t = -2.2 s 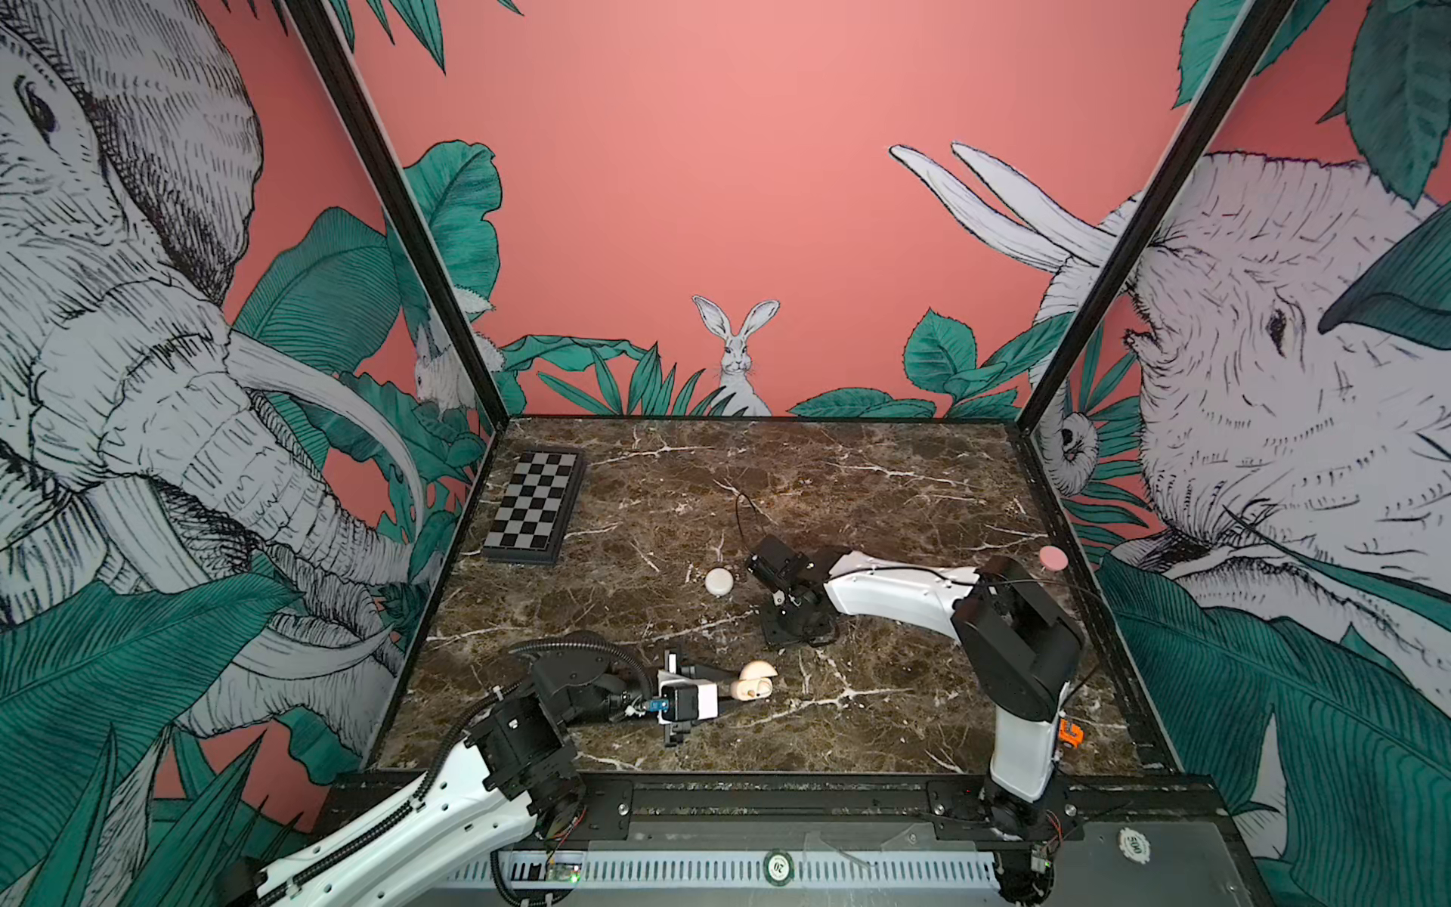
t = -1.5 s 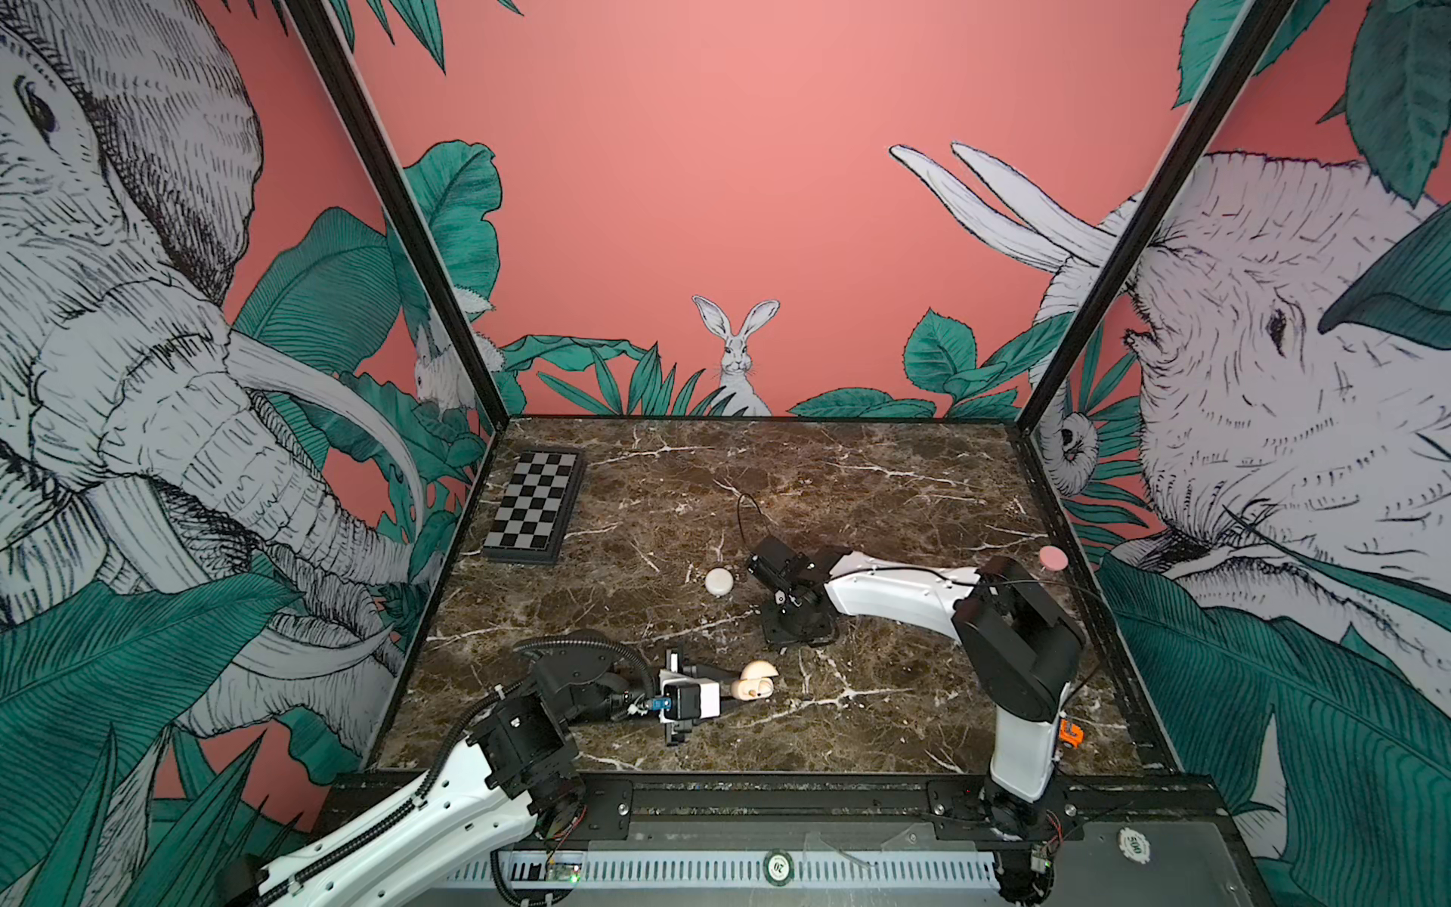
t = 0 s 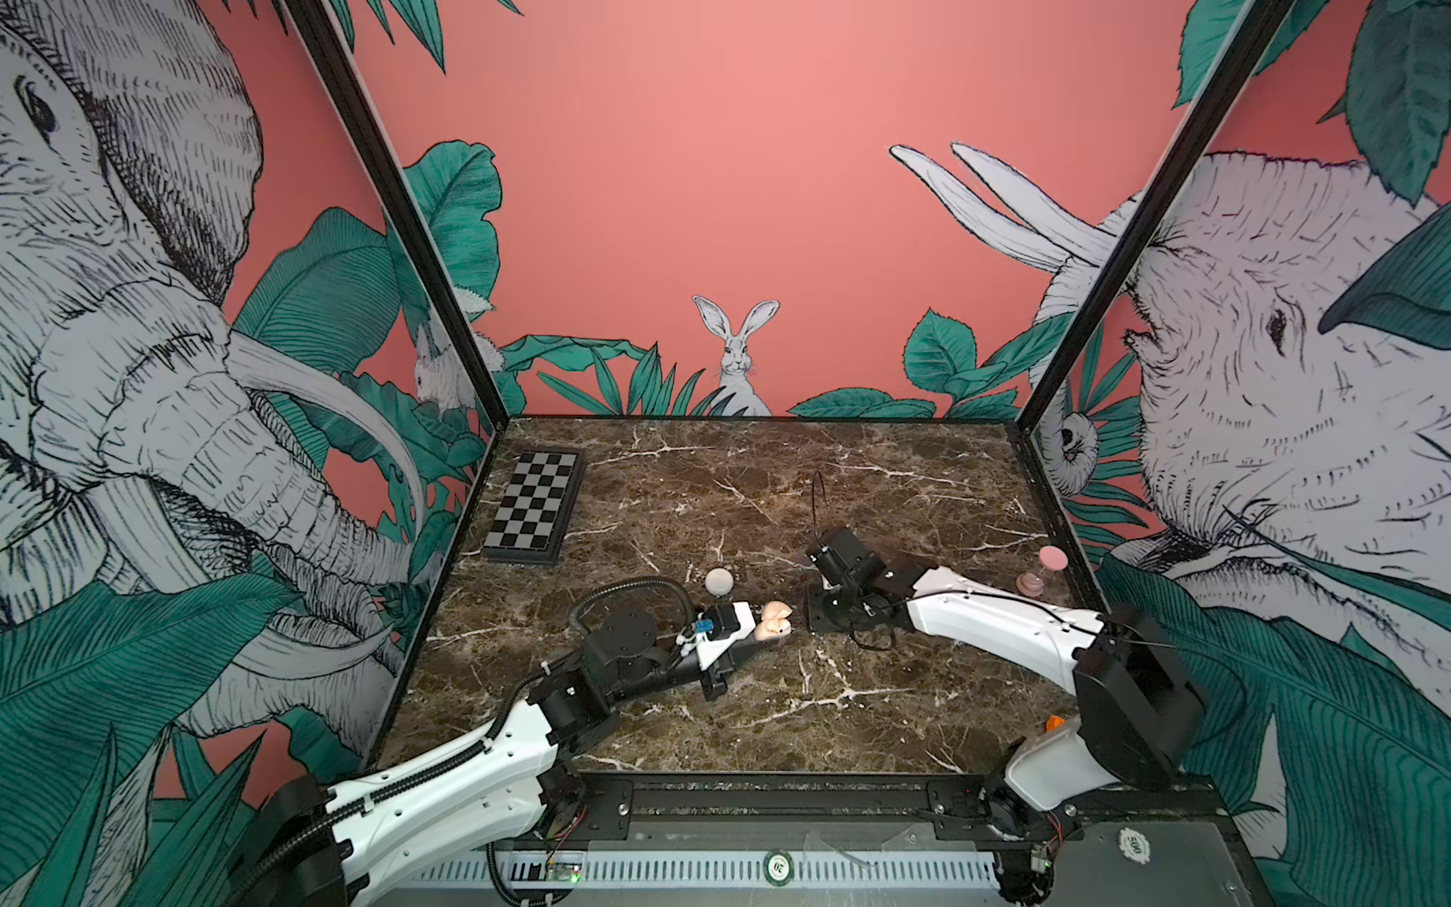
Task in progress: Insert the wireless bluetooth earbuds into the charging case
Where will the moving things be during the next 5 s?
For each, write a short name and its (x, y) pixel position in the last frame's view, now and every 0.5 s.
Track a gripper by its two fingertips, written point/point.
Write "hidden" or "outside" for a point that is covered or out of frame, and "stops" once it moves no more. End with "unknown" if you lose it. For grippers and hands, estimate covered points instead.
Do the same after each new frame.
pink earbud charging case: (773, 619) (775, 614) (778, 610) (780, 605) (787, 608) (789, 608) (790, 603) (793, 597) (778, 595) (765, 594) (766, 594)
robot's left gripper: (771, 626)/(776, 639) (764, 612)/(771, 623) (769, 613)/(776, 622) (778, 614)/(785, 622) (786, 615)/(792, 625) (788, 616)/(794, 626) (792, 608)/(799, 617) (795, 606)/(802, 614) (776, 599)/(783, 607) stops
robot's right gripper: (812, 615)/(815, 616) (821, 612)/(824, 612) (823, 604)/(826, 604) (824, 596)/(827, 597) (827, 592)/(830, 592) (825, 578)/(827, 579) (823, 573)/(826, 573) (822, 573)/(823, 573) (819, 597)/(835, 598) (802, 606)/(821, 609) (810, 606)/(829, 610)

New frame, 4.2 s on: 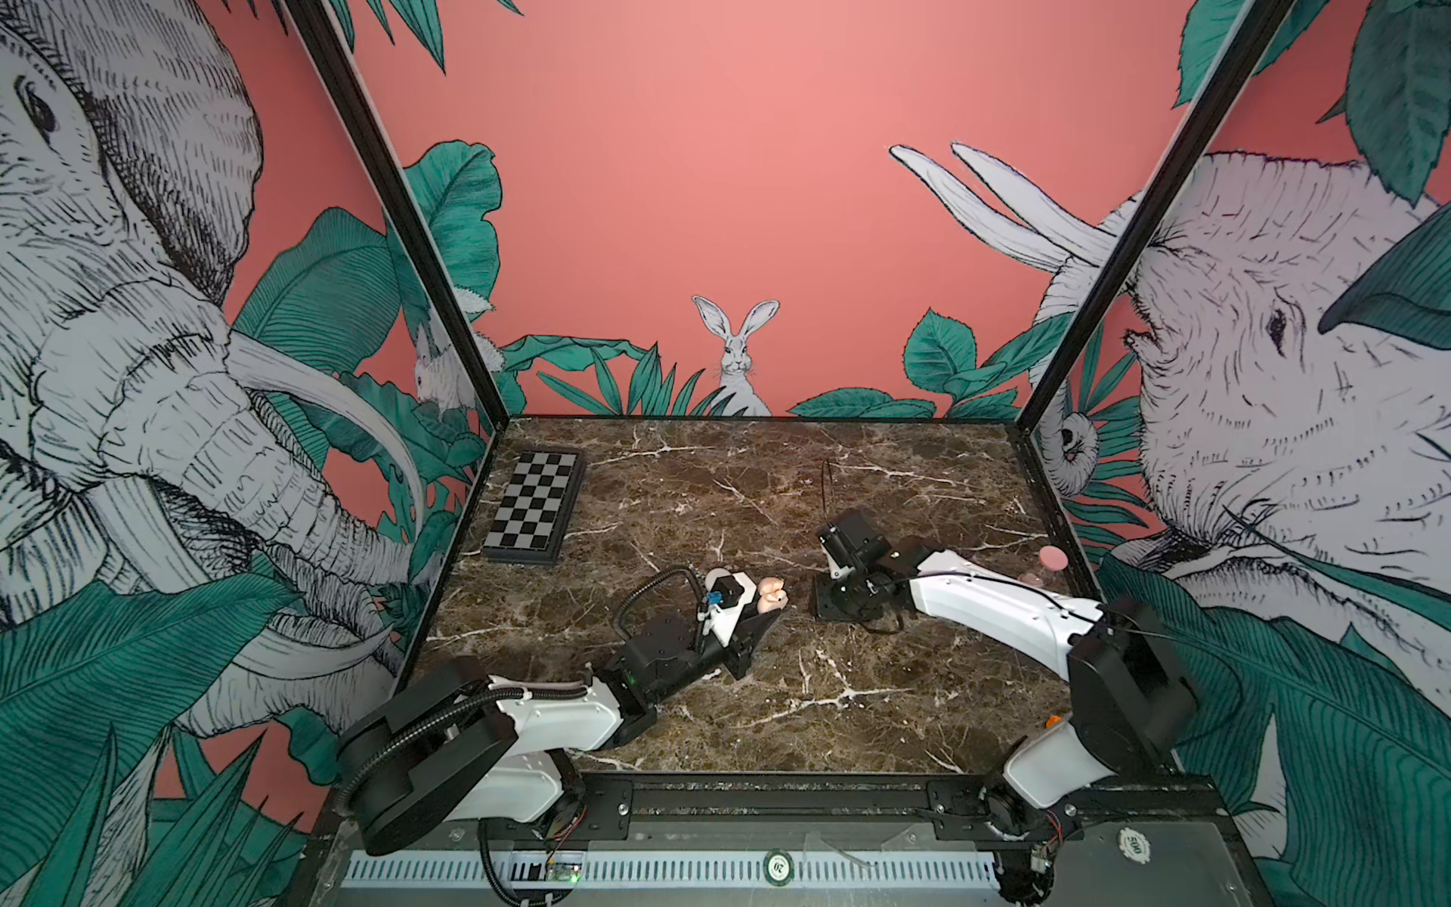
pink earbud charging case: (771, 594) (765, 594) (766, 594) (766, 595) (762, 593) (751, 584) (745, 579) stops
robot's left gripper: (770, 602)/(777, 610) (764, 600)/(772, 608) (765, 602)/(773, 610) (766, 603)/(773, 612) (765, 602)/(772, 611) (747, 586)/(756, 594) stops
robot's right gripper: (810, 609)/(830, 610) (809, 606)/(829, 611) (812, 611)/(828, 615) (813, 615)/(824, 617) (813, 618)/(821, 620) (809, 655)/(819, 652) (821, 660)/(841, 653) (827, 646)/(847, 643) (824, 624)/(864, 637) (823, 615)/(851, 650) (814, 625)/(828, 647)

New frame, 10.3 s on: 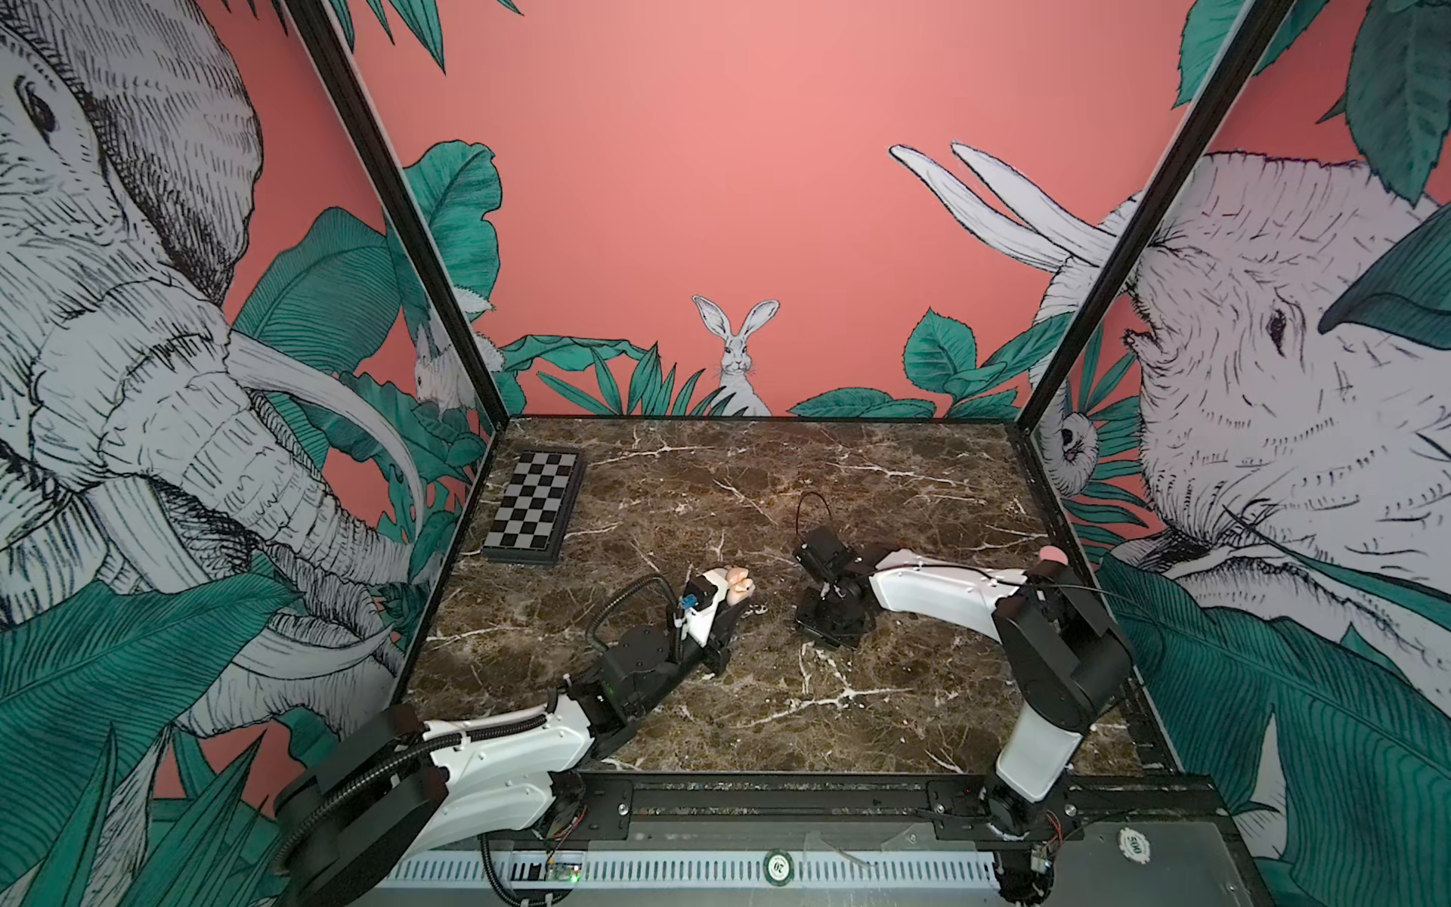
pink earbud charging case: (739, 585) (743, 588) (744, 590) (748, 590) (754, 592) (762, 594) (770, 591) stops
small pink earbud: hidden hidden (807, 624) (810, 608) (808, 594) (798, 581) stops
robot's left gripper: (737, 591)/(747, 598) (740, 595)/(749, 602) (743, 595)/(751, 602) (746, 597)/(754, 604) (751, 601)/(760, 609) (761, 602)/(769, 609) (772, 599)/(779, 607) (781, 596)/(788, 604) stops
robot's right gripper: (806, 639)/(813, 643) (808, 626)/(815, 630) (807, 614)/(814, 617) (810, 599)/(817, 601) (809, 581)/(815, 583) (798, 571)/(803, 573) (791, 572)/(796, 573) stops

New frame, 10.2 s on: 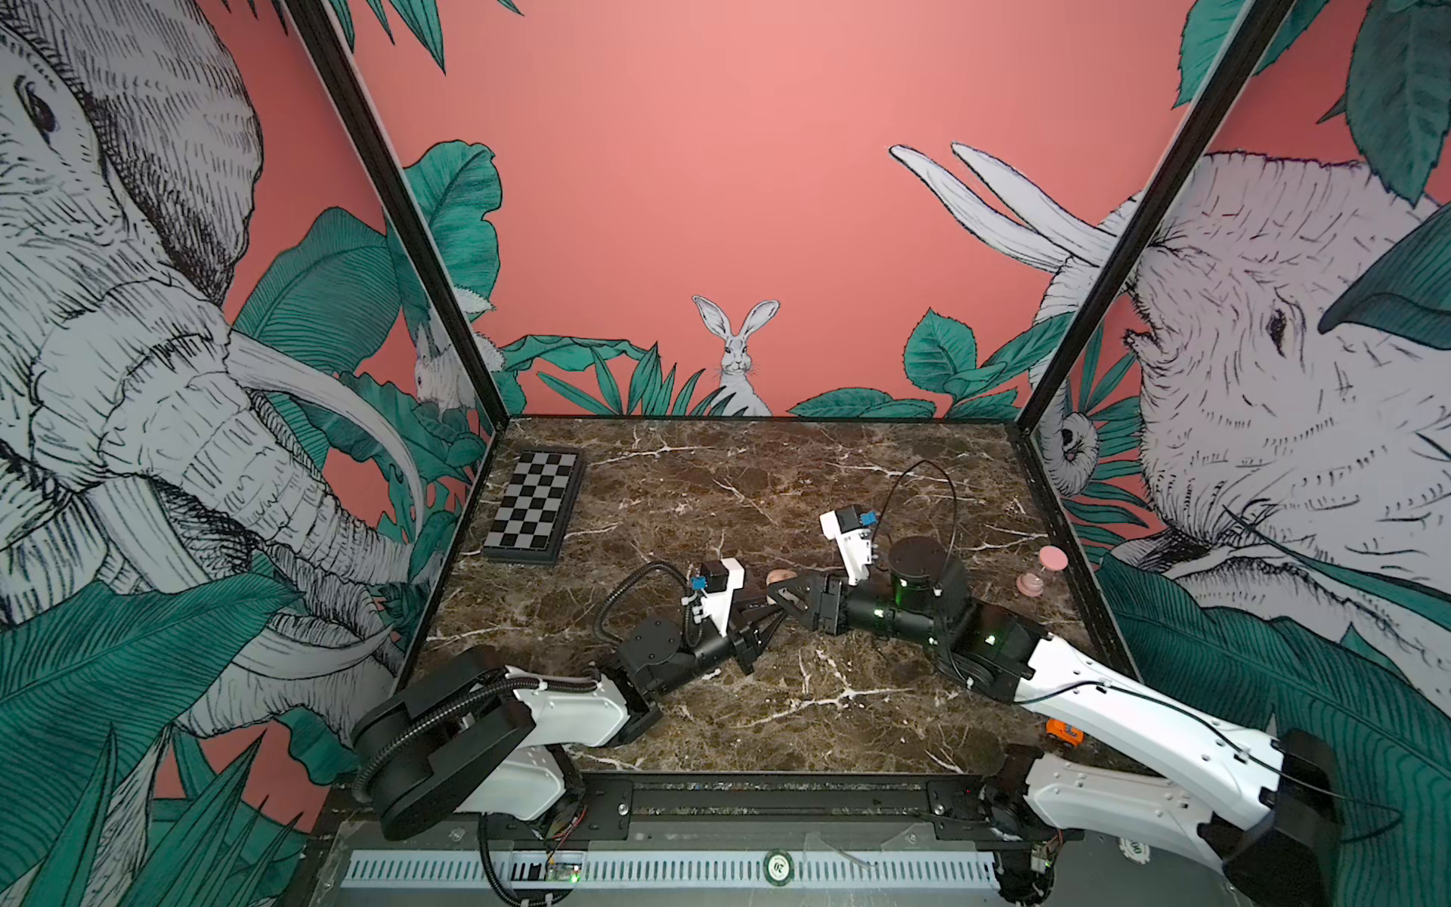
pink earbud charging case: (780, 587) (783, 590) (792, 599) (801, 605) (801, 605) (799, 610) (798, 620) (790, 623) stops
robot's left gripper: (784, 596)/(790, 603) (785, 597)/(791, 604) (795, 612)/(800, 621) (803, 616)/(807, 625) (803, 610)/(807, 620) (813, 604)/(820, 609) (789, 637)/(797, 637) (787, 632)/(814, 629) (745, 600)/(795, 600) (599, 530)/(656, 527) (559, 513)/(614, 515)
robot's right gripper: (768, 593)/(784, 590) (764, 593)/(780, 591) (811, 543)/(843, 539) (789, 571)/(806, 573) (792, 589)/(795, 588) (820, 566)/(843, 565) (836, 572)/(876, 582) (850, 574)/(894, 584) (915, 558)/(972, 572) (971, 544)/(1029, 559) (952, 541)/(1007, 550)

